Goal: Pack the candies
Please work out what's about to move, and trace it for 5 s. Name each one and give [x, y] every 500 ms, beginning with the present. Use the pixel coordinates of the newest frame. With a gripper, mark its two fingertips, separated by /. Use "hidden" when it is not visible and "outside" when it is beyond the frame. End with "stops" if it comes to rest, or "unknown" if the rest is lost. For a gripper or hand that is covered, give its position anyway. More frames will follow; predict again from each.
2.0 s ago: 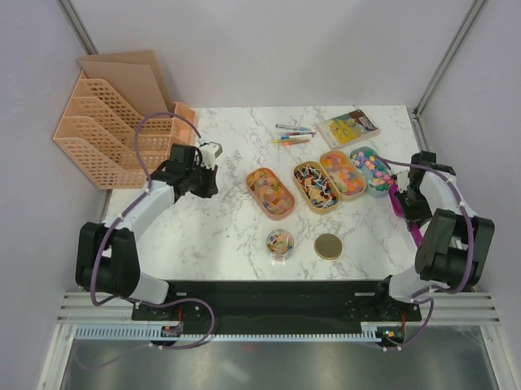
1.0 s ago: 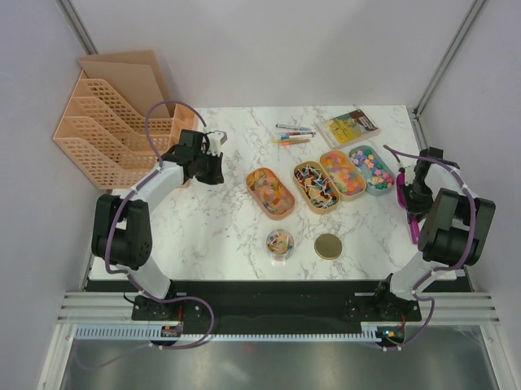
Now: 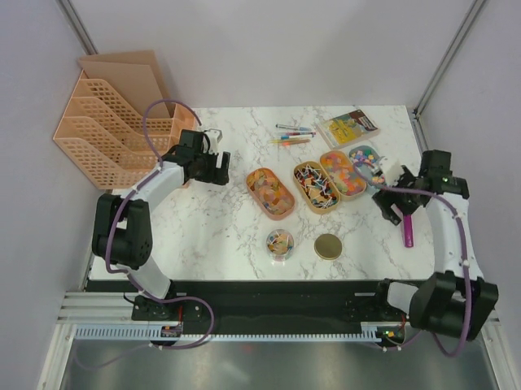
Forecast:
gold lid: [328, 246] [328, 246] [328, 246] [328, 245] [328, 244] [321, 219] [296, 231] [279, 241] [279, 242] [280, 243] [283, 245]
robot's left gripper: [206, 175]/[227, 180] [197, 180]/[221, 184] [195, 181]/[219, 185] [194, 182]/[218, 187] [195, 182]/[219, 187] [193, 182]/[217, 188] [180, 182]/[205, 188] stops
robot's right gripper: [384, 215]/[401, 197] [351, 247]/[341, 220] [341, 258]/[322, 237] [337, 257]/[319, 236] [338, 257]/[320, 236] [326, 229]/[312, 206] [293, 245]/[276, 224] [289, 248]/[273, 227] [290, 252]/[274, 232] [294, 255]/[278, 232] [303, 253]/[291, 227]

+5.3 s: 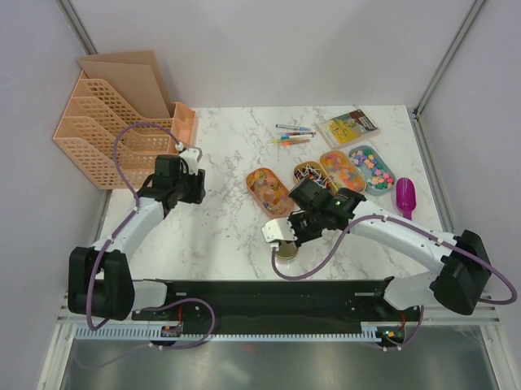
gold lid: [285, 247] [285, 247] [285, 247] [285, 247] [285, 247] [284, 247] [283, 246] [284, 246] [288, 245] [296, 241] [305, 242]
clear jar of candies: [285, 249] [285, 249] [285, 249] [285, 249] [285, 249] [284, 249] [283, 249] [284, 249] [288, 248] [296, 244] [305, 244]
robot's left gripper: [193, 190]/[204, 193] [200, 198]/[206, 199] [200, 198]/[206, 199] [200, 198]/[206, 199] [201, 197]/[207, 199] [201, 197]/[207, 199] [211, 199]/[223, 207] [255, 232]/[254, 254] [276, 244]/[274, 266] [286, 235]/[290, 256] [298, 236]/[302, 261]
robot's right gripper: [296, 235]/[296, 235] [287, 249]/[287, 249] [280, 241]/[280, 241] [283, 243]/[283, 243] [288, 245]/[288, 245] [286, 237]/[286, 237] [285, 240]/[284, 239] [319, 219]/[320, 194] [323, 218]/[326, 193] [331, 230]/[334, 204] [325, 254]/[320, 230]

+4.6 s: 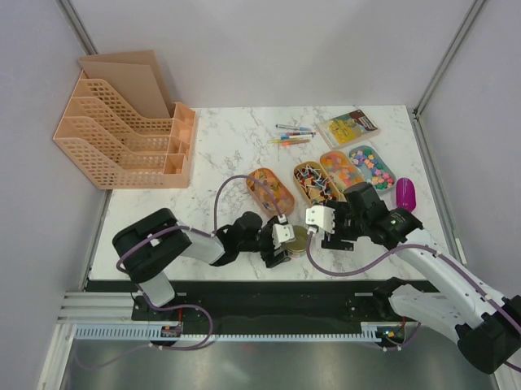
gold lid: [296, 239] [308, 243] stops
clear jar of candies: [296, 242] [308, 245] stops
robot's left gripper: [286, 236]/[291, 258] [301, 236]/[306, 261] stops
robot's right gripper: [331, 240]/[331, 215] [325, 253]/[317, 229] [323, 251]/[310, 229] [323, 251]/[308, 229] [325, 252]/[310, 229] [334, 259]/[321, 235] [344, 273]/[334, 247] [327, 250]/[318, 225] [325, 249]/[314, 224] [326, 252]/[314, 228] [325, 257]/[314, 231]

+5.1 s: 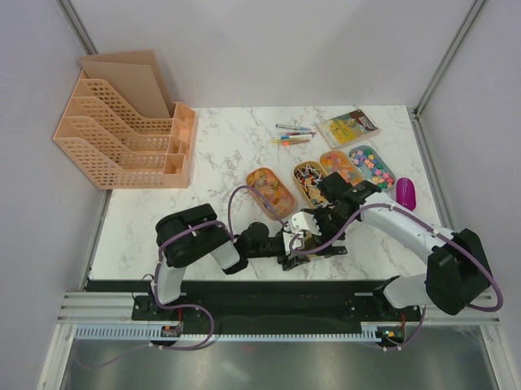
robot's right gripper: [325, 257]/[315, 232] [324, 259]/[317, 232] [331, 263]/[325, 235] [337, 252]/[330, 224] [331, 243]/[315, 220] [329, 243]/[312, 221] [325, 245]/[308, 223] [321, 246]/[307, 225] [321, 248]/[310, 225] stops

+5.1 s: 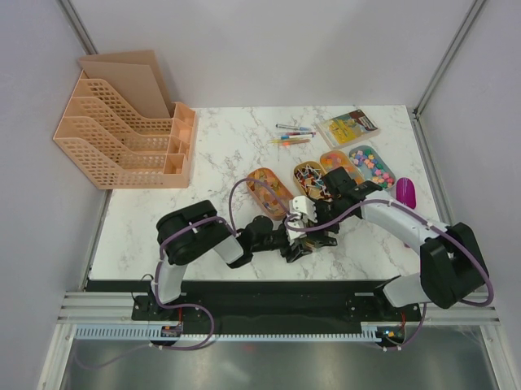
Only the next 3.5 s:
robot's left gripper: [305, 231]/[311, 251] [305, 231]/[311, 251] [304, 232]/[309, 248] [291, 238]/[295, 258] [282, 231]/[289, 256] [280, 234]/[281, 237] [279, 247]/[279, 247] [266, 223]/[266, 223]
robot's right gripper: [316, 247]/[313, 224] [314, 246]/[316, 223] [315, 245]/[319, 222] [324, 254]/[329, 229] [323, 247]/[327, 221] [315, 243]/[319, 217] [311, 242]/[316, 217] [317, 224]/[328, 198]

